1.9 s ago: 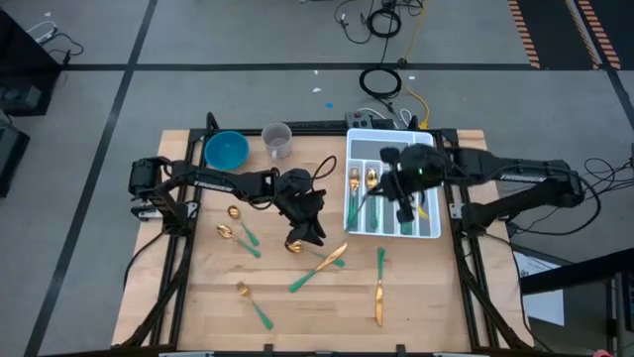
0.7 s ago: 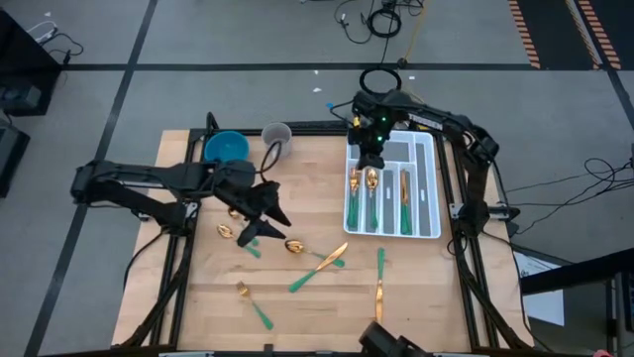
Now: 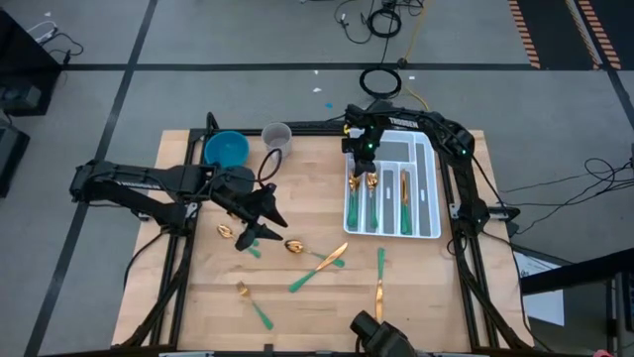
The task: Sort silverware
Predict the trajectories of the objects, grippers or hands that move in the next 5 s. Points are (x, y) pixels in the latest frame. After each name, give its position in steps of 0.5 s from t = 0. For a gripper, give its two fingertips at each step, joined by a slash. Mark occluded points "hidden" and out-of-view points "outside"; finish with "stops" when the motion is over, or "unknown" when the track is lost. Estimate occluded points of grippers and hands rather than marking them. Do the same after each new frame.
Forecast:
robot's left gripper: (287, 226)/(282, 238) (287, 225)/(282, 238) (286, 226)/(281, 239) (284, 222)/(281, 235) (282, 211)/(281, 224) (257, 213)/(259, 225) (259, 266)/(257, 280) (253, 280)/(249, 292) (258, 288)/(253, 301) (255, 291)/(250, 304) (252, 292)/(248, 303)
robot's right gripper: (354, 177)/(354, 177) (354, 174)/(354, 173) (354, 175)/(354, 170) (357, 171)/(357, 163) (366, 150)/(366, 139) (402, 146)/(405, 132) (415, 169)/(417, 156) (400, 177)/(401, 163) stops

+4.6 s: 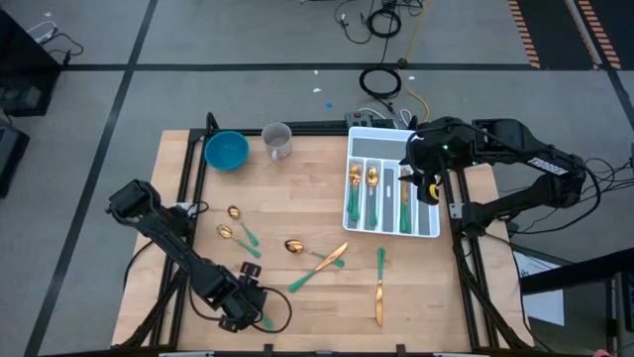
gold fork with green handle: (255, 305) (262, 293) (269, 280) (258, 250) (271, 263) (274, 314) (286, 311) (285, 306) (283, 302) (275, 297) (260, 290)
robot's left gripper: (255, 293)/(250, 306) (251, 293)/(248, 300) (261, 281)/(260, 282) (262, 237)/(263, 238) (286, 261)/(286, 263) (290, 308)/(290, 309) (312, 299)/(312, 300) (302, 299)/(302, 300) (297, 299)/(297, 299) (285, 295)/(285, 295) (271, 292)/(270, 292)
robot's right gripper: (398, 178)/(399, 165) (398, 178)/(399, 165) (400, 180)/(401, 167) (407, 184)/(406, 170) (386, 209)/(382, 196) (407, 221)/(398, 208) (378, 237)/(370, 223) (362, 258)/(351, 245) (348, 277)/(336, 264) (349, 274)/(339, 262) (343, 243)/(338, 228)

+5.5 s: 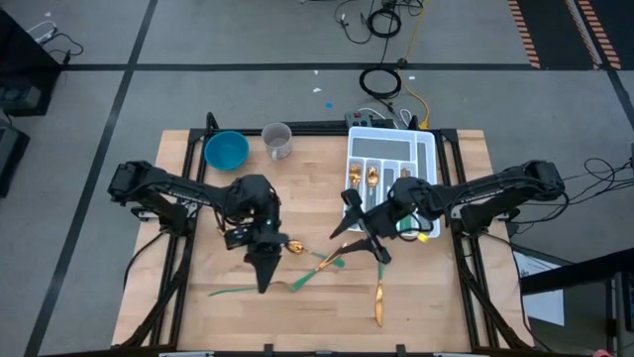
gold fork with green handle: (248, 289) (322, 270) (323, 269) (323, 267) (324, 266) (325, 265) (327, 264) (332, 259) stops
robot's left gripper: (263, 292)/(262, 292) (328, 266)/(327, 267) (332, 262)/(332, 262) (330, 264)/(330, 264) (332, 262)/(331, 262) (332, 261)/(332, 261) (334, 259)/(333, 260) (339, 252)/(339, 253) stops
robot's right gripper: (338, 254)/(330, 239) (362, 251)/(354, 237) (355, 256)/(346, 243) (346, 245)/(338, 232) (345, 249)/(336, 236) (339, 252)/(331, 241) (339, 247)/(334, 240) (359, 225)/(350, 215) (360, 220)/(353, 210) (346, 227)/(338, 218) (352, 240)/(343, 232)

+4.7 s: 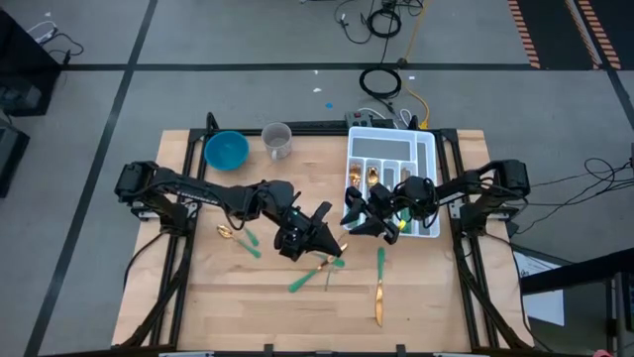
gold fork with green handle: (333, 259) (332, 252) (332, 243) (337, 221) (341, 201) (338, 189) (337, 188) (339, 193) (339, 195) (342, 195) (346, 194)
robot's left gripper: (342, 249)/(341, 249) (343, 245)/(343, 246) (345, 243)/(345, 243) (351, 225)/(351, 225) (352, 198)/(352, 199) (349, 181)/(350, 182) (347, 185)/(348, 186) (348, 190)/(348, 191) (348, 194)/(348, 195) (351, 194)/(351, 195) (352, 191)/(353, 192)
robot's right gripper: (350, 234)/(341, 225) (361, 253)/(350, 245) (352, 241)/(344, 232) (349, 229)/(342, 220) (342, 213)/(340, 203) (353, 206)/(352, 193) (366, 203)/(364, 188) (363, 198)/(362, 183) stops

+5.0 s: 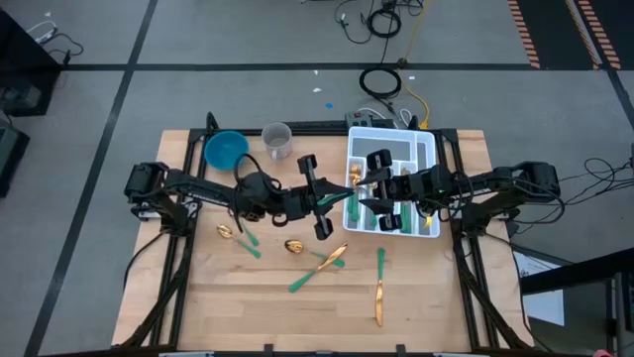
gold fork with green handle: (346, 194) (345, 195) (345, 196) (348, 178) (366, 140) (377, 143) (365, 176) (363, 186) (360, 189) (355, 193) (354, 193)
robot's left gripper: (352, 191)/(353, 192) (353, 193)/(353, 194) (356, 191)/(358, 200) (344, 174)/(347, 185) (314, 176)/(316, 187) (298, 182)/(299, 193) (293, 191)/(293, 202) (290, 196)/(289, 208) (288, 198)/(288, 209) (287, 199)/(287, 210) (286, 203)/(285, 213)
robot's right gripper: (361, 198)/(358, 183) (357, 189)/(357, 188) (356, 190)/(356, 190) (355, 167)/(355, 167) (370, 123)/(370, 123) (387, 133)/(387, 133) (381, 160)/(381, 160) (371, 172)/(371, 172) (365, 173)/(365, 173) (356, 173)/(356, 173) (355, 175)/(355, 175)

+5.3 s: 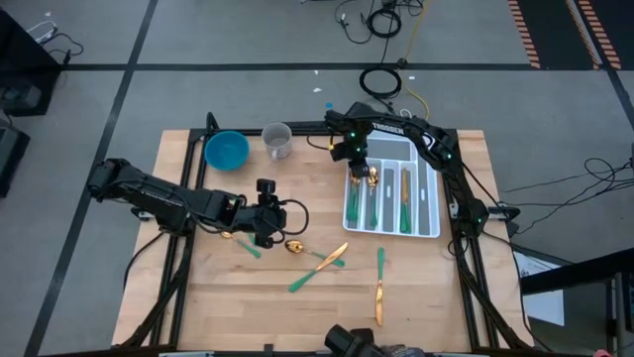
robot's left gripper: (286, 203)/(285, 213) (285, 203)/(285, 213) (286, 201)/(285, 212) (277, 193)/(279, 204) (281, 207)/(282, 218) (281, 208)/(282, 219) stops
robot's right gripper: (355, 173)/(355, 171) (357, 175)/(356, 168) (358, 168)/(356, 159) (374, 170)/(373, 158) (385, 228)/(383, 216) (388, 254)/(383, 244) (385, 268)/(376, 263) (387, 273)/(377, 270) (385, 278)/(375, 275) (383, 276)/(377, 274) (379, 274)/(379, 274)

